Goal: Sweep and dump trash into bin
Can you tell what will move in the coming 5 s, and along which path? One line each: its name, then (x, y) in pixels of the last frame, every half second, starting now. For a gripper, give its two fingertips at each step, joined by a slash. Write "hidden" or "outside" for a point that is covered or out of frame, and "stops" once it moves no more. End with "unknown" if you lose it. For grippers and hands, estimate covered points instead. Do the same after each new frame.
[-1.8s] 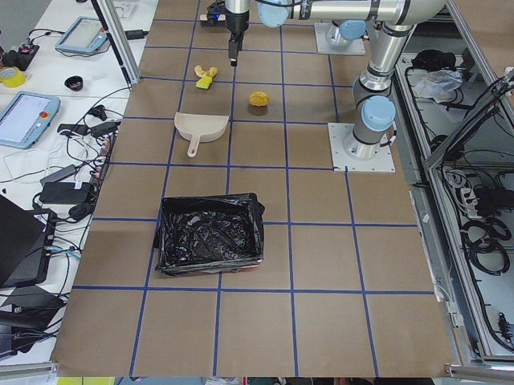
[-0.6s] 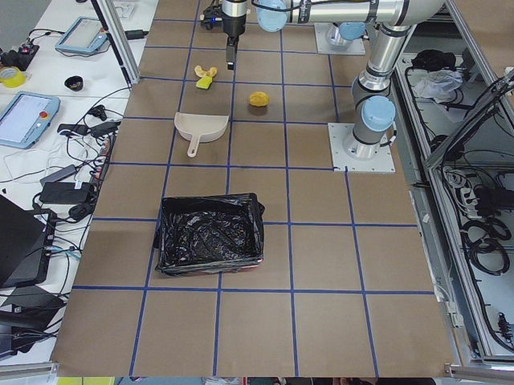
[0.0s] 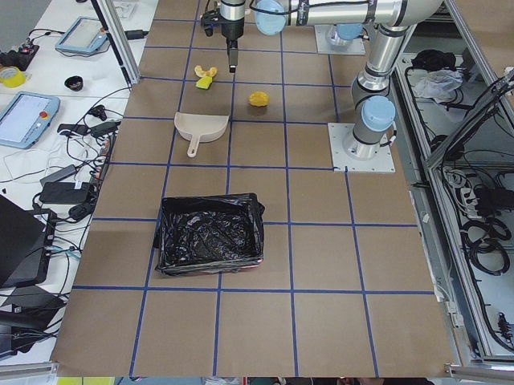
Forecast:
robot's left gripper: (232, 73)/(230, 58) (231, 81)/(221, 64) (237, 106)/(221, 93) (222, 119)/(202, 109) (212, 127)/(189, 123) (203, 133)/(180, 129) (201, 140)/(179, 138) (202, 143)/(181, 143) (206, 143)/(186, 143) (202, 144)/(190, 144) (198, 145)/(190, 145)
robot's right gripper: outside outside outside (233, 0)/outside (237, 10)/outside (236, 17)/(236, 7) (237, 20)/(237, 10) (239, 21)/(239, 11) (241, 23)/(241, 14) stops

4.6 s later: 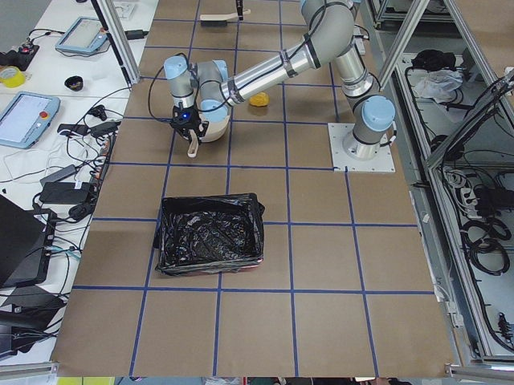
beige dustpan: (200, 129) (197, 123) (194, 117) (193, 111) (200, 107) (205, 103) (208, 98) (207, 97) (207, 95) (206, 92) (206, 89)
hand brush with black bristles: (220, 18) (219, 17) (218, 16) (216, 17) (214, 27) (214, 39) (215, 52) (217, 59) (218, 66) (219, 68) (220, 70)
robot's left gripper: (200, 145)/(192, 145) (197, 145)/(189, 145) (193, 138)/(185, 138) (195, 124)/(188, 125) (205, 118)/(198, 119) (209, 113)/(201, 114) (210, 109)/(203, 110) (210, 107)/(203, 108) (208, 105)/(201, 106) stops
robot's right gripper: (241, 21)/(241, 14) (241, 20)/(241, 16) (240, 20)/(240, 17) (237, 20)/(238, 17) (234, 31)/(235, 28) (239, 48)/(240, 46) (242, 59)/(243, 57) (235, 62)/(237, 59) (238, 70)/(239, 67) (239, 75)/(239, 72) (239, 79)/(240, 77)

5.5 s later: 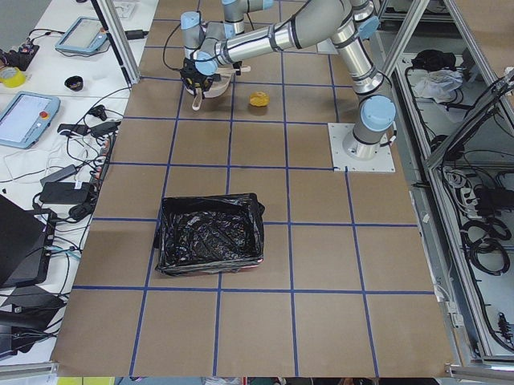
beige dustpan: (206, 87) (201, 87) (197, 88) (209, 97) (220, 106) (229, 115) (237, 123) (244, 123) (252, 121) (254, 116) (255, 111)
hand brush with black bristles: (220, 72) (224, 63) (229, 55) (243, 61) (258, 67) (267, 72) (272, 74) (274, 77) (276, 81) (275, 85) (274, 88)
curved croissant: hidden hidden hidden hidden (224, 105) (228, 109) (235, 118) (243, 117) (250, 115) (251, 111) (251, 106)
yellow sponge: hidden hidden hidden hidden (218, 111) (222, 116) (230, 124) (239, 123) (249, 121) (252, 117) (253, 111)
robot's left gripper: (203, 100)/(196, 99) (198, 101)/(191, 100) (194, 103)/(187, 102) (200, 106)/(193, 106) (213, 119)/(205, 120) (229, 133)/(221, 134) (239, 139)/(231, 140) (243, 132)/(236, 133) (258, 133)/(250, 134) (261, 128)/(254, 128) (260, 124)/(253, 125)
robot's right gripper: (239, 76)/(240, 73) (244, 62)/(245, 58) (251, 59)/(252, 55) (269, 58)/(270, 55) (285, 67)/(285, 64) (292, 72)/(293, 68) (296, 74)/(296, 70) (302, 78)/(302, 74) (305, 80)/(306, 76) (301, 88)/(301, 84) (294, 93)/(295, 89)

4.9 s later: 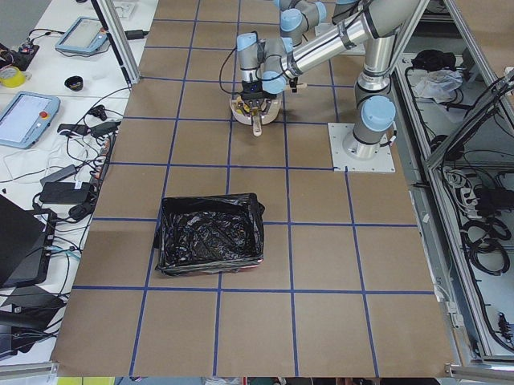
beige dustpan: (255, 112) (254, 105) (254, 99) (255, 95) (249, 95) (238, 97) (231, 112) (224, 128) (216, 143) (203, 170) (196, 196)
hand brush with black bristles: (275, 88) (274, 89) (273, 84) (272, 76) (265, 62) (256, 46) (245, 34) (234, 23) (223, 12) (221, 13) (221, 16)
curved croissant: (251, 107) (250, 100) (250, 95) (251, 91) (245, 90) (234, 91) (226, 105) (218, 120) (211, 134) (200, 162) (195, 190)
yellow sponge: (253, 112) (252, 104) (251, 99) (249, 96) (243, 97) (233, 99) (225, 114) (216, 130) (208, 145) (193, 174) (187, 202)
orange-yellow oval lump: (259, 99) (259, 96) (260, 93) (262, 89) (257, 89) (247, 91) (241, 106) (235, 122) (229, 137) (218, 164) (213, 189)
robot's left gripper: (260, 125)/(253, 126) (257, 116)/(250, 117) (254, 109)/(247, 109) (253, 107)/(246, 106) (249, 110)/(242, 109) (236, 115)/(228, 114) (224, 129)/(216, 128) (217, 144)/(208, 143) (212, 168)/(202, 168) (200, 198)/(189, 198) (191, 228)/(180, 228)
robot's right gripper: (295, 93)/(295, 89) (292, 93)/(293, 89) (296, 84)/(297, 80) (298, 72)/(298, 68) (292, 64)/(291, 60) (273, 49)/(273, 45) (256, 30)/(256, 26) (249, 14)/(249, 11) (243, 13)/(243, 10) (241, 17)/(241, 14) (242, 17)/(242, 14)

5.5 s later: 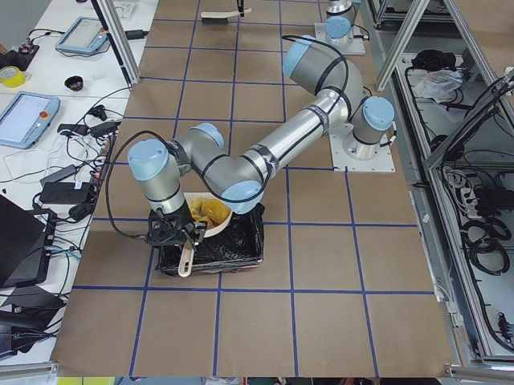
beige dustpan: (198, 218) (203, 231) (208, 245) (212, 258) (200, 254) (200, 255) (203, 257) (207, 259) (211, 254) (214, 249) (218, 244)
curved croissant: (198, 213) (203, 226) (207, 240) (212, 253) (200, 247) (194, 240) (189, 233) (185, 225) stops
yellow sponge: (190, 225) (194, 239) (199, 253) (204, 267) (188, 256) (188, 252) (192, 251) (197, 250) hidden hidden hidden
orange-yellow oval lump: (215, 210) (221, 222) (226, 233) (232, 244) (221, 229) (220, 222) (222, 218) (224, 213) stops
robot's left gripper: (196, 250)/(185, 250) (206, 265)/(195, 267) (218, 282)/(206, 283) (215, 288)/(203, 290) (194, 277)/(182, 278) (184, 265)/(172, 265) (186, 266)/(175, 265) (188, 267)/(177, 267) (193, 269)/(181, 269) (198, 251)/(187, 253) (197, 242)/(186, 244)
robot's right gripper: (242, 18)/(242, 15) (241, 18)/(241, 15) (239, 19)/(239, 16) (239, 19)/(239, 16) (237, 18)/(237, 15) (237, 18)/(237, 14) (237, 19)/(237, 14) (235, 18)/(236, 8) (233, 14)/(233, 3) (233, 3)/outside outside

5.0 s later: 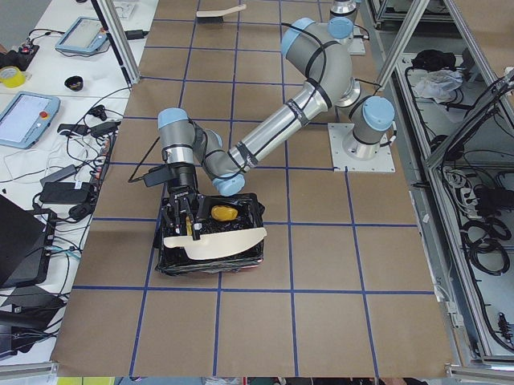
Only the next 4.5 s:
beige dustpan: (218, 243) (216, 242) (214, 241) (211, 238) (201, 225) (190, 210) (190, 175) (186, 145) (184, 120) (186, 110)
robot's left gripper: (197, 242)/(186, 244) (195, 242)/(185, 244) (192, 241)/(182, 244) (186, 237)/(175, 240) (166, 228)/(157, 227) (157, 216)/(149, 212) (164, 189)/(154, 185) (171, 157)/(161, 155) (180, 139)/(171, 139) (187, 130)/(178, 131)
robot's right gripper: outside outside outside outside outside outside outside (249, 2)/outside stops

